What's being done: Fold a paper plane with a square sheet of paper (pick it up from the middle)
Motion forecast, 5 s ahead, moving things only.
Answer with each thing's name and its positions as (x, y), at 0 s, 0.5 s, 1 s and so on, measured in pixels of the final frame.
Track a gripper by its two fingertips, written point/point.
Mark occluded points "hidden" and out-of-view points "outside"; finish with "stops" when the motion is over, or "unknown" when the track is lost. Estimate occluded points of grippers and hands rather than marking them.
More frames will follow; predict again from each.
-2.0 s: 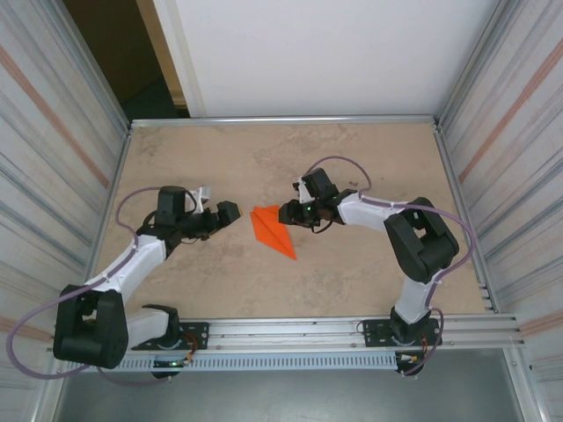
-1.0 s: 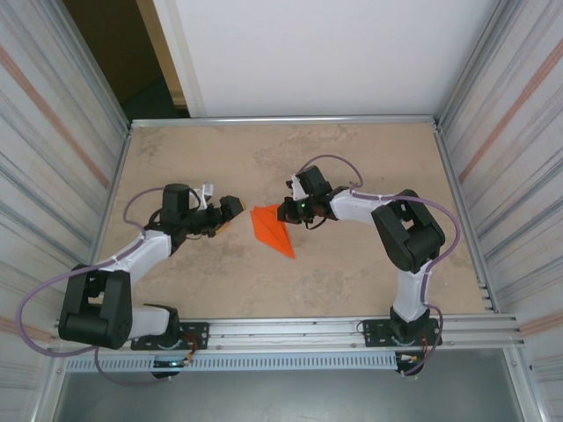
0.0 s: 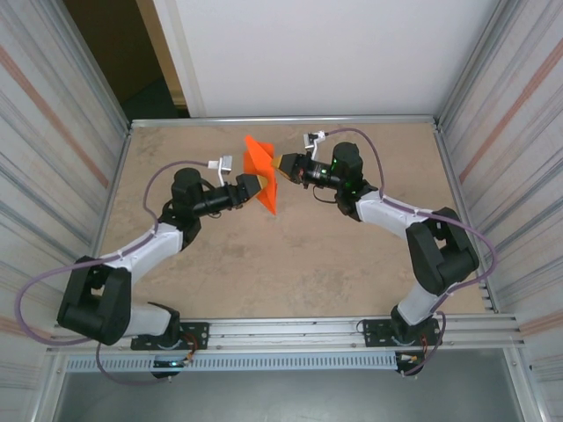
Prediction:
orange folded paper plane: (262, 170) (260, 170) (262, 169) (264, 167) (262, 172) (261, 200) (263, 207) (274, 208) (291, 218) stops
robot's left gripper: (260, 190)/(267, 184) (266, 184)/(270, 181) (267, 183)/(269, 182) (268, 184)/(268, 184) (265, 190)/(266, 190) (259, 211)/(260, 212) (262, 214)/(264, 217) (275, 219)/(281, 224) (299, 229)/(308, 233) (269, 214)/(284, 215) (236, 225)/(251, 218)
robot's right gripper: (272, 162)/(272, 162) (270, 162)/(270, 162) (273, 162)/(273, 162) (282, 159)/(286, 166) (319, 167)/(337, 174) (333, 175)/(353, 182) (362, 174)/(380, 186) (358, 177)/(375, 190) (356, 177)/(372, 190) (311, 199)/(331, 205) (295, 208)/(304, 209)

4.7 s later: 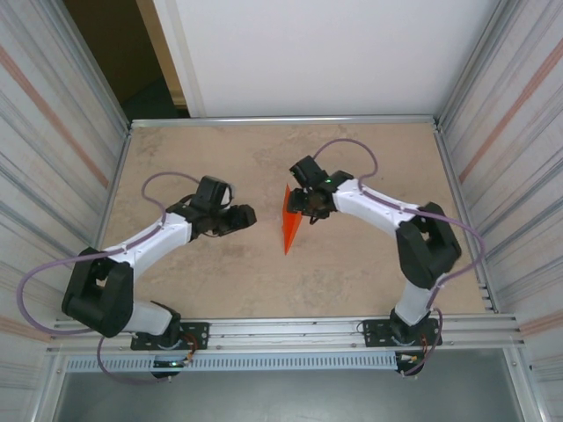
orange folded paper plane: (291, 218) (293, 217) (289, 209) (290, 209) (297, 212) (302, 215) (304, 215) (301, 215) (298, 215) stops
robot's left gripper: (239, 225)/(255, 219) (235, 225)/(251, 217) (228, 224)/(247, 211) (245, 220)/(261, 210) (276, 234)/(284, 229) (291, 228)/(295, 226) (292, 229)/(296, 228) (290, 230)/(293, 229) stops
robot's right gripper: (294, 207)/(312, 209) (299, 209)/(301, 210) (297, 203)/(297, 203) (291, 201)/(292, 202) (304, 209)/(309, 213) (329, 209)/(338, 217) (325, 212)/(335, 221) (314, 215)/(325, 224) (306, 216)/(317, 225) (301, 217)/(311, 224) (303, 212)/(308, 215)

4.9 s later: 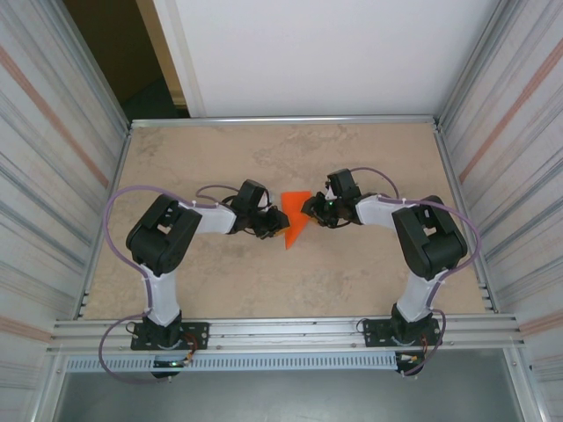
orange folded paper plane: (296, 215) (301, 212) (308, 211) (317, 212) (319, 213) (321, 214) (321, 217) (320, 218) (316, 217) stops
robot's left gripper: (287, 229)/(290, 227) (285, 228)/(289, 226) (291, 223)/(301, 225) (299, 228)/(309, 236) (310, 226)/(316, 234) (313, 225)/(316, 229) (311, 230)/(312, 232) (309, 230)/(309, 230) (306, 228)/(306, 228) stops
robot's right gripper: (303, 211)/(308, 215) (308, 214)/(308, 214) (319, 212)/(319, 212) (327, 214)/(327, 214) (327, 215)/(327, 215) (326, 214)/(327, 217) (332, 209)/(339, 223) (340, 210)/(349, 226) (331, 207)/(342, 220) (318, 207)/(331, 218) (309, 205)/(320, 214)

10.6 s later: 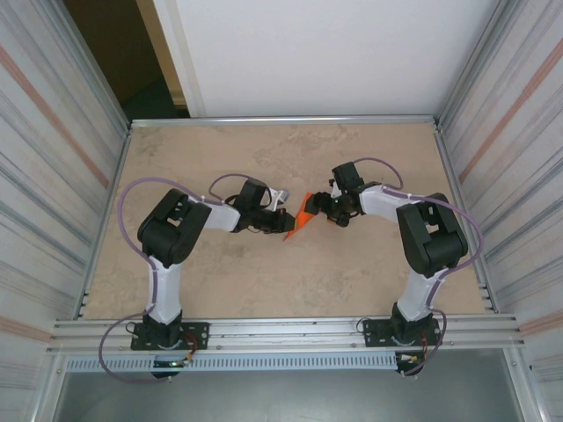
robot's right gripper: (307, 212)/(326, 220) (308, 214)/(327, 221) (306, 213)/(326, 219) (307, 208)/(320, 214) (299, 211)/(306, 214) (297, 209)/(303, 212) (296, 208)/(302, 212) (295, 208)/(301, 212) (299, 205)/(306, 208) (296, 217)/(301, 220) (294, 215)/(299, 217)

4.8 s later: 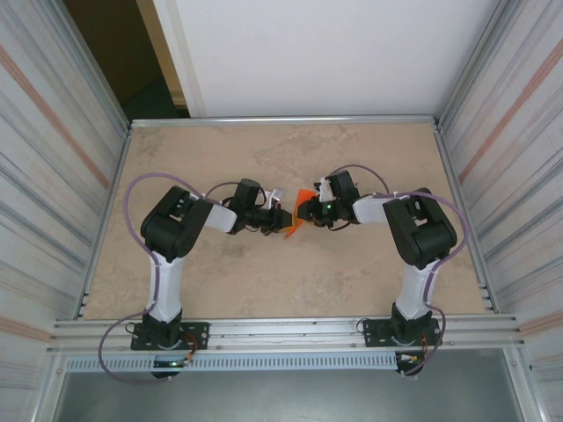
robot's right gripper: (295, 215)/(300, 218) (294, 214)/(299, 216) (296, 209)/(303, 213) (312, 208)/(327, 213) (303, 209)/(324, 211) (302, 211)/(325, 212) (303, 206)/(325, 211) (305, 205)/(323, 211) (303, 213)/(323, 212) (301, 215)/(323, 212) (299, 213)/(319, 214)

